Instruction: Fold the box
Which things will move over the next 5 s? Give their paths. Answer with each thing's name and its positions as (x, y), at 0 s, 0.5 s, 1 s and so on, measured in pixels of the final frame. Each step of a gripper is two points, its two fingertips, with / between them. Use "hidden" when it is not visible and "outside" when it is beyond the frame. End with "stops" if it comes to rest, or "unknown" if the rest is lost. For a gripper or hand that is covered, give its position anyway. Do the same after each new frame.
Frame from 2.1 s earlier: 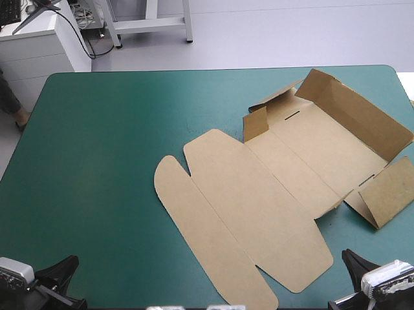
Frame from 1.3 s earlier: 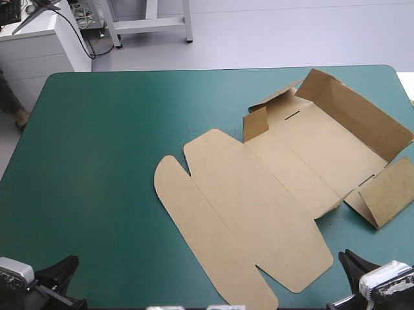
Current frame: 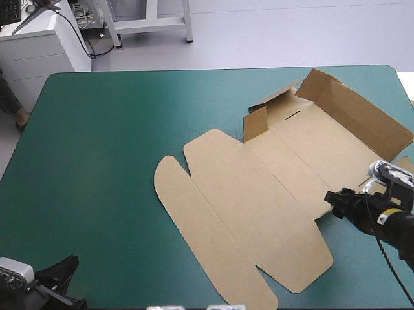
brown cardboard box: (286, 183) (286, 183) (284, 183) (272, 182) (246, 186) (208, 193) (199, 202) (198, 213) (198, 218) (200, 215) (201, 215)
right gripper: (336, 211)/(353, 214) (331, 206)/(344, 211) (326, 198)/(336, 204) (325, 178)/(332, 180) (296, 160)/(301, 159) (247, 143)/(251, 141) (225, 144)/(227, 141) (211, 151)/(212, 147) (202, 154)/(203, 149) (204, 152)/(205, 145) (215, 134)/(221, 116)

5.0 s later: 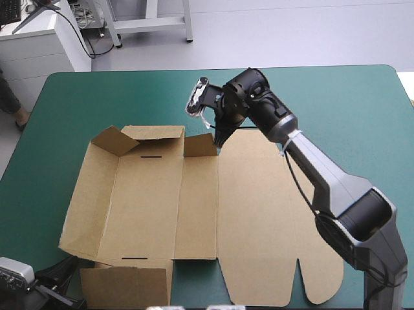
left gripper: (73, 256)/(78, 259) (73, 256)/(78, 259) (73, 256)/(78, 259) (71, 255)/(82, 258) (64, 243)/(90, 249) (65, 207)/(93, 210) (54, 189)/(81, 192) (53, 198)/(77, 202) (68, 211)/(87, 213) (86, 222)/(96, 222) (98, 228)/(103, 227)
right gripper: (215, 133)/(222, 114) (260, 122)/(276, 103) (318, 194)/(334, 178) (331, 246)/(336, 242) (328, 250)/(332, 247) stops

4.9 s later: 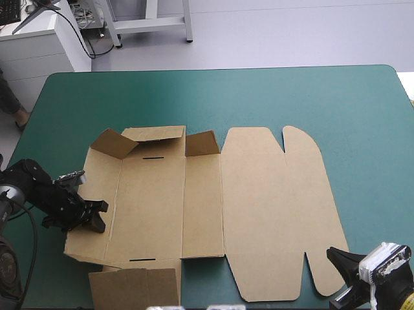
brown cardboard box: (205, 214) (204, 211) (203, 204) (211, 203) (224, 213) (228, 221) stops
left gripper: (99, 231)/(103, 230) (96, 218)/(100, 217) (102, 178)/(107, 178) (134, 128)/(137, 132) (182, 126)/(183, 131) (200, 139)/(201, 144) (197, 147)/(198, 152) (195, 150)/(196, 155) (196, 153)/(197, 158) stops
right gripper: (327, 251)/(331, 247) (327, 251)/(331, 247) (327, 251)/(331, 247) (327, 251)/(331, 247) (327, 250)/(332, 247) (332, 247)/(336, 244) (340, 239)/(345, 235) (340, 231)/(364, 224) (346, 186)/(376, 183) (338, 128)/(370, 125) (320, 94)/(347, 91)

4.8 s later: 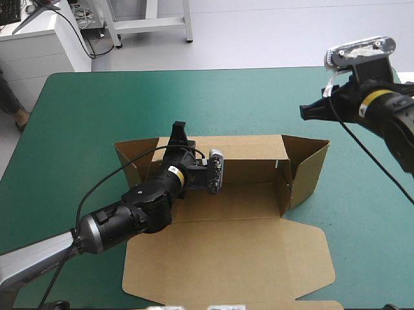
left gripper: (196, 153)/(197, 158) (196, 153)/(197, 158) (196, 153)/(197, 158) (196, 153)/(197, 158) (196, 153)/(197, 158) (196, 153)/(197, 158) (196, 153)/(196, 158) (195, 153)/(196, 158) (195, 154)/(196, 159) (195, 154)/(196, 159) (209, 162)/(208, 181)
right gripper: (325, 92)/(356, 88) (310, 99)/(329, 97) (303, 115)/(316, 115) (300, 133)/(309, 134) (302, 154)/(310, 155) (302, 182)/(310, 184) (285, 183)/(294, 184) (268, 184)/(278, 184) (262, 175)/(279, 174) (271, 173)/(284, 171) (272, 169)/(282, 167)

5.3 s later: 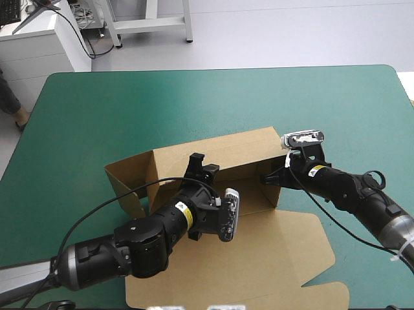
brown cardboard box: (219, 225) (215, 222) (225, 219) (237, 216) (241, 214) stops
left gripper: (218, 167)/(217, 196) (205, 159)/(212, 189) (166, 122)/(185, 151) (135, 106)/(158, 136) (119, 116)/(143, 148) (101, 129)/(119, 150) (95, 165)/(103, 171) (96, 207)/(101, 209) (90, 221)/(95, 223) (85, 223)/(89, 225) (85, 223)/(89, 225)
right gripper: (272, 166)/(279, 165) (271, 160)/(278, 160) (277, 156)/(284, 155) (283, 150)/(290, 149) (284, 144)/(291, 143) (281, 138)/(287, 137) (276, 138)/(283, 137) (276, 139)/(283, 138) (279, 126)/(288, 124) (285, 111)/(296, 108) (282, 134)/(296, 131)

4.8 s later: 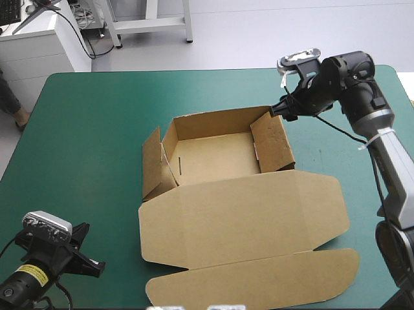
brown cardboard box: (242, 211) (242, 211) (243, 210) (251, 188) (264, 153) (267, 148) (267, 148) (267, 148) (267, 148) (265, 151) (266, 154)
left gripper: (85, 223)/(89, 225) (85, 223)/(89, 225) (85, 223)/(89, 225) (85, 223)/(89, 225) (84, 220)/(92, 222) (72, 203)/(107, 216) (74, 178)/(112, 191) (70, 131)/(105, 135) (123, 125)/(127, 130) (170, 124)/(171, 129) (180, 116)/(182, 121)
right gripper: (287, 119)/(298, 118) (276, 153)/(295, 149) (282, 155)/(288, 153) (293, 129)/(299, 128) (321, 97)/(327, 96) (329, 92)/(336, 91) (329, 92)/(336, 91) (329, 92)/(336, 91) (329, 92)/(336, 91) (322, 96)/(329, 95) (318, 98)/(324, 97)

